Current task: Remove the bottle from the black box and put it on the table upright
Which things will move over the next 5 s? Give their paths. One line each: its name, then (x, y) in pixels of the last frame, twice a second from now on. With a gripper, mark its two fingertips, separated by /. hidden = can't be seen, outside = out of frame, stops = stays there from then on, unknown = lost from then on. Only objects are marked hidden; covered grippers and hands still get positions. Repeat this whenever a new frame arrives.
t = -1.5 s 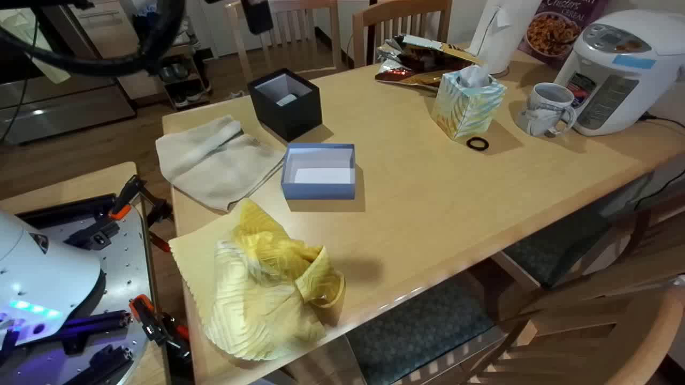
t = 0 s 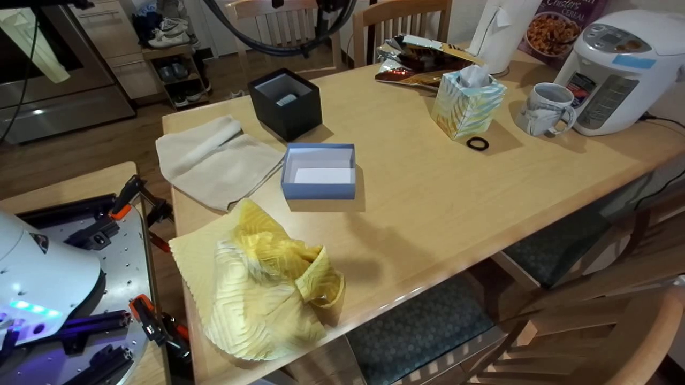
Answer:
gripper: (320, 32)/(280, 9) (304, 40)/(274, 13) (286, 59)/(263, 36) (280, 68)/(258, 56) (281, 74)/(259, 62) (291, 77)/(271, 64) (295, 80)/(274, 66) (301, 88)/(280, 74) (298, 105)/(280, 89) (286, 103)/(277, 92) (287, 102)/(278, 92)

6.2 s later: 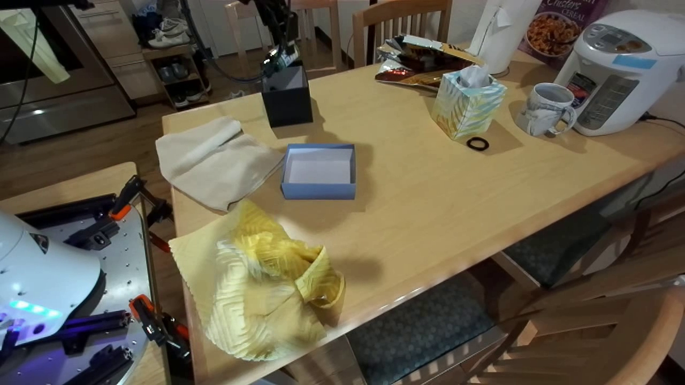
green bottle with white label: (280, 59) (263, 80) (246, 101) (235, 123) (247, 149) stops
gripper: (290, 53)/(280, 45) (283, 55)/(277, 46) (258, 98)/(257, 88) (243, 124)/(240, 112) (231, 125)/(226, 113) (263, 112)/(252, 93) (263, 112)/(252, 93) (272, 119)/(258, 103) (270, 136)/(262, 120) (264, 141)/(257, 125) (275, 135)/(267, 119)

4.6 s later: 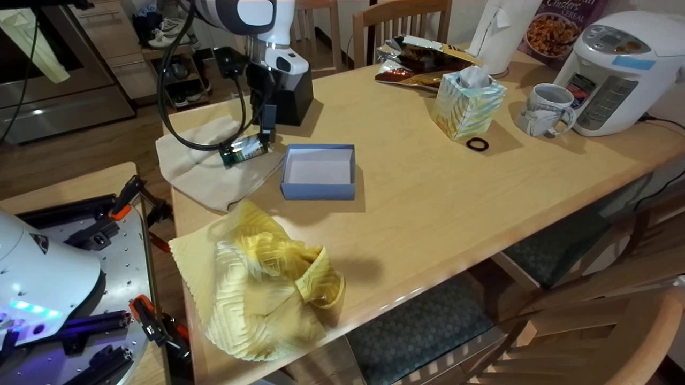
gripper: (264, 141)/(257, 125) (278, 132)/(270, 116) (255, 149)/(253, 129) (232, 171)/(235, 148) (234, 179)/(233, 157) (243, 172)/(235, 158) (249, 162)/(241, 143) (253, 166)/(243, 146) (253, 166)/(237, 148) (258, 165)/(235, 151) (262, 165)/(238, 157)

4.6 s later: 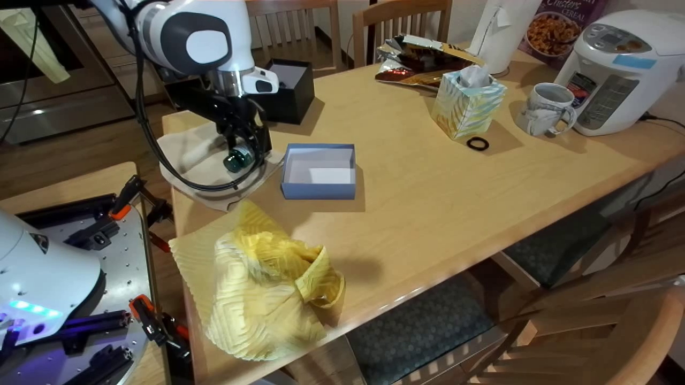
green bottle with white label: (245, 153) (248, 154) (243, 159) (233, 165) (224, 169) (216, 170) (217, 169) (224, 170) stops
shallow blue box: (319, 172) (319, 172) (319, 172) (319, 172) (319, 172) (314, 167) (307, 159) stops
gripper: (260, 164)/(235, 152) (262, 166)/(239, 159) (255, 173)/(240, 167) (233, 179)/(223, 171) (214, 176)/(205, 170) (215, 191)/(204, 183) (205, 171)/(194, 161) (214, 161)/(198, 147) (240, 162)/(223, 145) (250, 147)/(235, 130) (254, 150)/(241, 132)

